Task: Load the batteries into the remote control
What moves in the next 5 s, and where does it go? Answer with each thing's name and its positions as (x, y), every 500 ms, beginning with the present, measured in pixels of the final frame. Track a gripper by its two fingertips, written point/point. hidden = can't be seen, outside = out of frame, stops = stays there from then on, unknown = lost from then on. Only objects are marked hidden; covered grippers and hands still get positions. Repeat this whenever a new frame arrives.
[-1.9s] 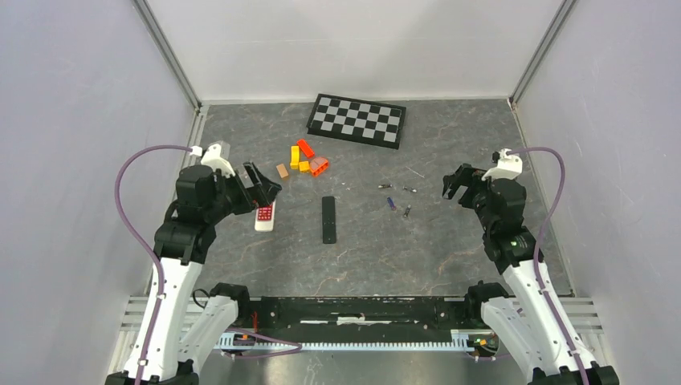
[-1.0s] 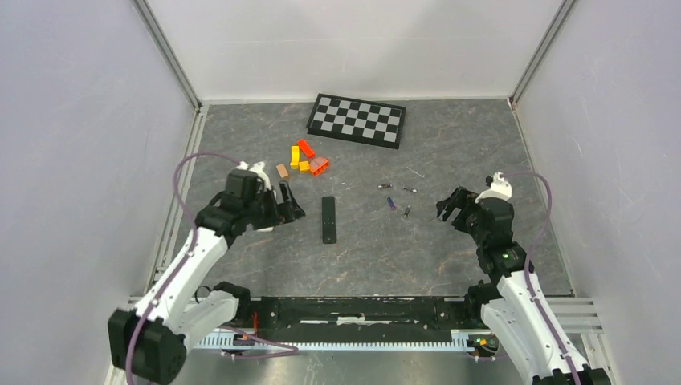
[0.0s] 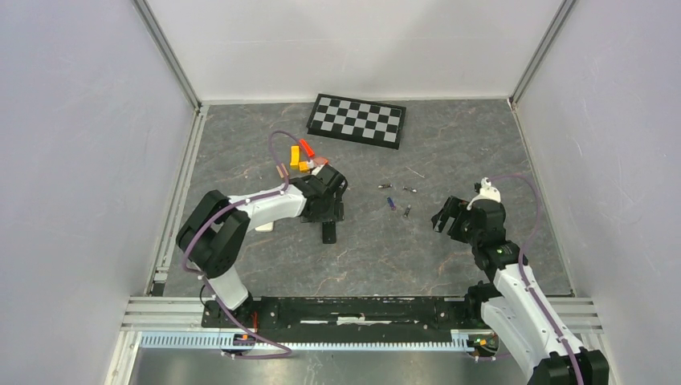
black remote control: (329, 219) (330, 219) (331, 219) (364, 208) (384, 194) (386, 186) (384, 186) (383, 189) (381, 192) (369, 192) (361, 198)
black battery cover: (329, 234) (328, 234) (329, 234) (359, 225) (377, 215) (380, 208) (376, 207) (374, 210) (372, 213) (360, 212) (349, 217)
robot's left gripper: (315, 220)/(338, 218) (320, 216)/(336, 215) (327, 215)/(338, 215) (366, 208)/(376, 208) (387, 184)/(393, 181) (389, 183)/(393, 180) (384, 188)/(391, 184) (380, 197)/(387, 195) (380, 203)/(386, 199) (366, 198)/(370, 193) (360, 206)/(361, 203)
robot's right gripper: (434, 218)/(458, 225) (425, 218)/(449, 222) (420, 221)/(443, 224) (398, 212)/(413, 214) (375, 212)/(381, 208) (372, 208)/(373, 205) (367, 202)/(369, 201) (364, 206)/(367, 207) (361, 208)/(368, 210) (374, 195)/(387, 195) (373, 175)/(393, 156)

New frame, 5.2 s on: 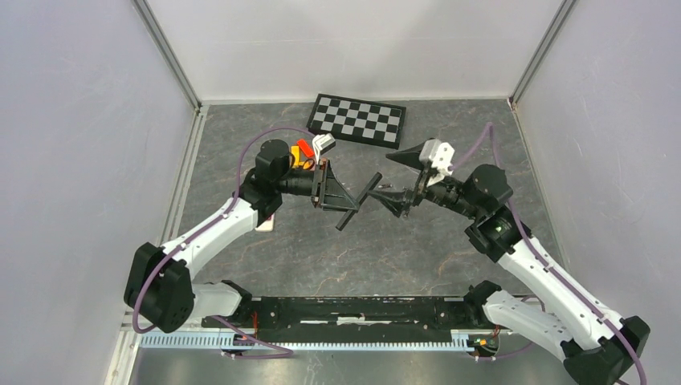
black remote control: (360, 201) (352, 214) (349, 221) (348, 215) (347, 202) (346, 173) (342, 166) (338, 172) (335, 178) stops
black battery cover: (346, 220) (337, 229) (332, 235) (346, 221) (367, 198) (369, 186) (357, 184) (354, 189) (351, 195) stops
robot's left gripper: (358, 209)/(359, 207) (350, 221)/(353, 221) (345, 227)/(348, 229) (346, 225)/(348, 226) (339, 200)/(346, 204) (316, 165)/(329, 162) (326, 168)/(331, 163) (335, 170)/(335, 167) stops
robot's right gripper: (369, 189)/(384, 156) (371, 222)/(364, 187) (368, 227)/(359, 201) (360, 215)/(358, 209) (358, 201)/(357, 200) (362, 181)/(362, 180) (353, 176)/(353, 176) (341, 183)/(341, 183) (344, 187)/(344, 188) (348, 194)/(350, 198) (349, 198)/(350, 201)

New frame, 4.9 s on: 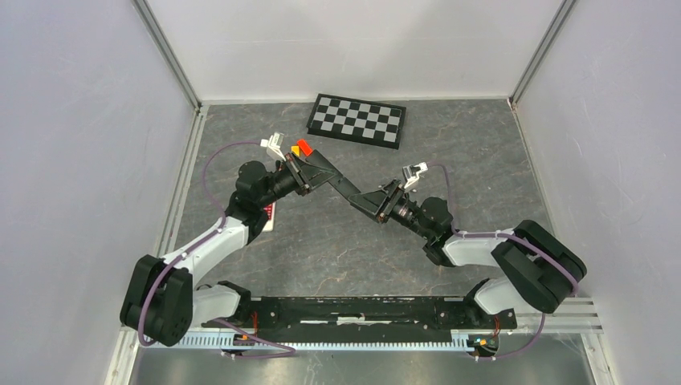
black remote control: (334, 177) (334, 177) (328, 180) (323, 182) (307, 184) (314, 185) (325, 191) (332, 196) (334, 193) (333, 191) (328, 194)
black battery cover: (352, 195) (352, 195) (350, 199) (353, 199) (360, 202) (375, 234) stops
robot's left gripper: (335, 172)/(336, 171) (335, 173)/(336, 172) (332, 178)/(333, 178) (328, 179)/(330, 178) (308, 181)/(310, 181) (316, 183)/(318, 183) (330, 190)/(331, 190) (338, 197)/(339, 198) (338, 197)/(339, 199) (342, 185)/(342, 185) (333, 189)/(334, 189)
robot's right gripper: (349, 197)/(351, 201) (348, 198)/(348, 198) (347, 200)/(349, 202) (347, 197)/(347, 197) (362, 204)/(362, 204) (380, 239)/(383, 240) (373, 227)/(390, 220) (349, 235)/(353, 219) (340, 223)/(340, 222) (337, 218)/(339, 214) (364, 191)/(376, 187)

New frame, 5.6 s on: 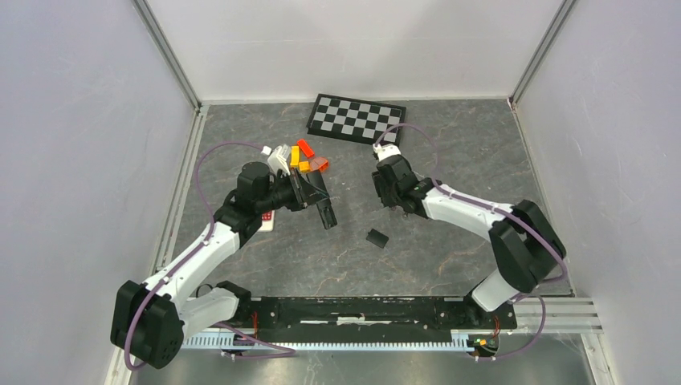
black remote control: (322, 199) (322, 199) (321, 199) (320, 200) (319, 201) (319, 201) (322, 197) (326, 189) (332, 179) (336, 175) (335, 173)
blue and purple battery: (390, 203) (390, 203) (390, 203) (390, 203) (389, 203) (388, 203) (387, 200) (385, 196) (366, 185) (349, 189) (350, 189)
robot's left gripper: (326, 195)/(328, 195) (326, 196)/(327, 195) (325, 195)/(326, 195) (323, 197)/(325, 197) (323, 196)/(324, 196) (323, 196)/(324, 196) (323, 196)/(324, 196) (329, 187)/(330, 187) (337, 174)/(337, 173) (340, 169)/(340, 168) (340, 167)/(340, 166)
robot's right gripper: (383, 196)/(393, 193) (387, 204)/(394, 201) (388, 200)/(392, 198) (386, 200)/(391, 198) (383, 202)/(388, 199) (382, 204)/(387, 201) (387, 204)/(387, 204) (388, 199)/(388, 199) (362, 176)/(362, 176) (350, 177)/(350, 177) (350, 178)/(350, 178)

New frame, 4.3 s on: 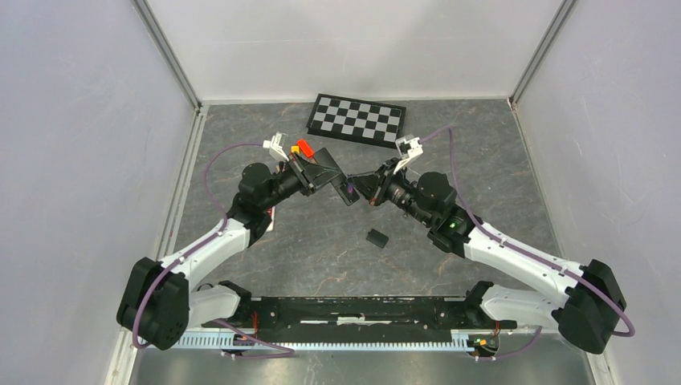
blue and purple battery: (349, 189) (350, 189) (350, 189) (349, 190) (349, 192) (348, 195) (348, 197) (347, 197) (342, 195) (341, 195) (341, 201)
robot's right gripper: (350, 176)/(350, 176) (350, 178)/(350, 178) (351, 179)/(351, 179) (350, 180)/(350, 180) (347, 184)/(347, 184) (346, 190)/(346, 190) (346, 192)/(346, 192) (345, 195)/(345, 195) (339, 194)/(346, 191) (340, 199)/(357, 190) (340, 202)/(357, 193)

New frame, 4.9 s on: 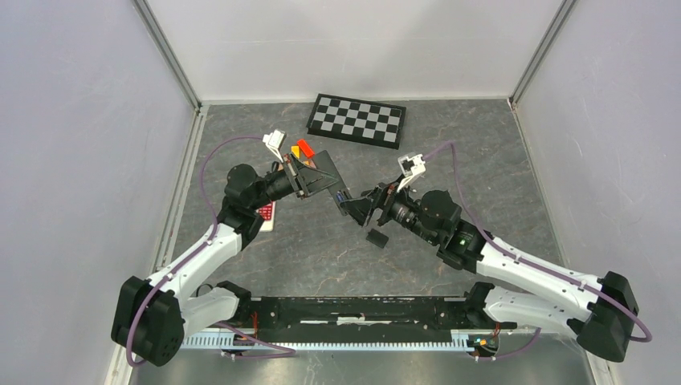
black remote control: (333, 183) (334, 184) (335, 186) (335, 187) (334, 186) (331, 187) (325, 193) (320, 198) stops
blue and purple battery: (340, 201) (341, 203) (341, 205) (343, 208) (341, 207) (338, 208) (332, 213) (327, 217) stops
robot's left gripper: (340, 178)/(340, 177) (342, 181)/(342, 181) (342, 182)/(342, 182) (341, 182)/(341, 182) (340, 181)/(340, 181) (339, 182)/(340, 182) (328, 195)/(329, 195) stops
robot's right gripper: (341, 202)/(360, 193) (339, 201)/(345, 197) (338, 203)/(345, 199) (346, 199)/(360, 189) (342, 199)/(347, 195) (339, 198)/(349, 190) (380, 184)/(398, 180) (402, 211)/(413, 210) (404, 212)/(415, 211) (405, 206)/(418, 193) (408, 215)/(412, 203)

